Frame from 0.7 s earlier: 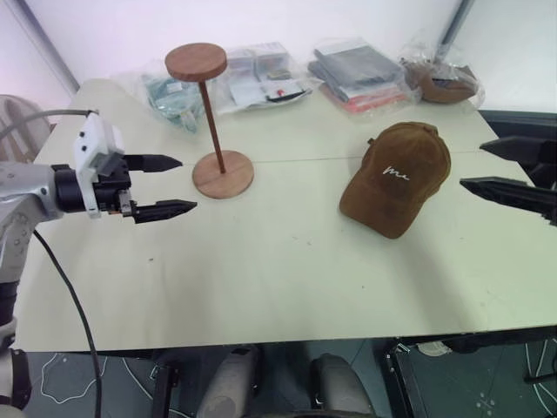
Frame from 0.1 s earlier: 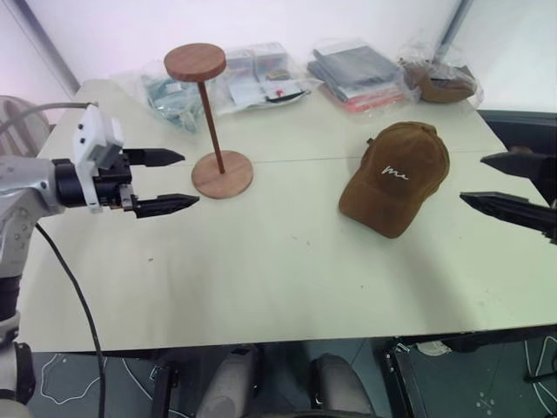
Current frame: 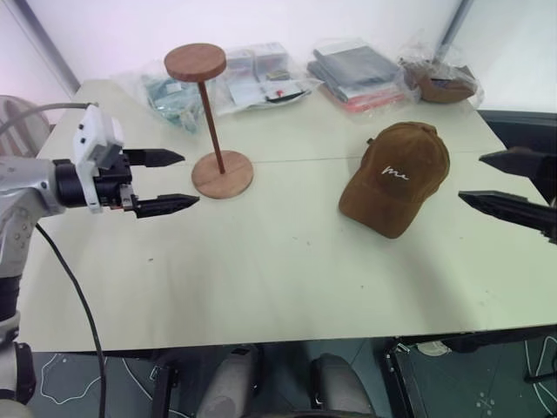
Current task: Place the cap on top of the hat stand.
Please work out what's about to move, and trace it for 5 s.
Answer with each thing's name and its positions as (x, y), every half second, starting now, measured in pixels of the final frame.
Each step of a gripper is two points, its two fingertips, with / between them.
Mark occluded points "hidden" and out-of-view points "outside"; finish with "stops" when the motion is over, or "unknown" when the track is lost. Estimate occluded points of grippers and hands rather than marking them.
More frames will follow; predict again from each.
brown baseball cap: (393, 180) (393, 180) (393, 180) (393, 180) (393, 180) (393, 180) (396, 181) (410, 147) (393, 90) (314, 33) (245, 34)
left gripper: (185, 159)/(200, 199) (190, 164)/(205, 203) (195, 170)/(209, 208) (199, 178)/(213, 215) (194, 180)/(209, 219) (188, 182)/(206, 222) (184, 181)/(205, 220) (191, 177)/(211, 217) (195, 176)/(214, 213) (169, 179)/(194, 210) (129, 180)/(161, 208)
right gripper: (458, 193)/(479, 158) (433, 214)/(459, 184) (407, 234)/(439, 210) (382, 252)/(419, 233) (381, 243)/(413, 224) (379, 234)/(407, 215) (389, 229)/(410, 216) (422, 200)/(433, 192) (426, 144)/(430, 140) (362, 85)/(365, 80) (293, 80)/(297, 75)

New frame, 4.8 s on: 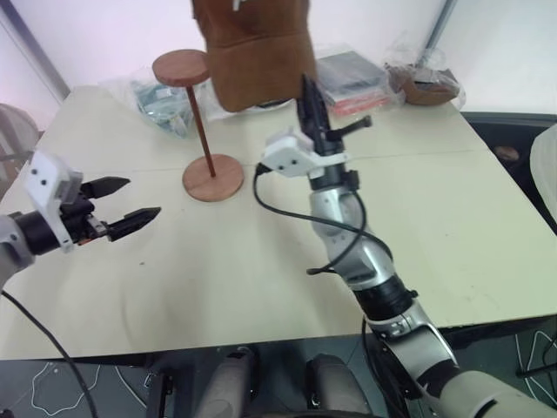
brown baseball cap: (253, 33) (232, 35) (211, 37) (191, 41) (181, 56) (184, 74) (205, 75) (191, 116) (189, 116) stops
left gripper: (131, 180)/(162, 209) (127, 179)/(160, 207) (124, 178)/(158, 206) (122, 178)/(157, 205) (122, 178)/(157, 205) (122, 181)/(158, 207) (112, 183)/(149, 210) (111, 182)/(147, 209) (114, 178)/(151, 205) (117, 173)/(154, 200) (119, 168)/(155, 194)
right gripper: (301, 80)/(305, 75) (281, 80)/(284, 74) (261, 80)/(264, 74) (244, 81)/(246, 75) (234, 103)/(237, 97) (231, 125)/(234, 119) (243, 133)/(245, 127) (218, 152)/(233, 126) (212, 172)/(225, 143) (206, 193)/(217, 160) (219, 195)/(232, 167)

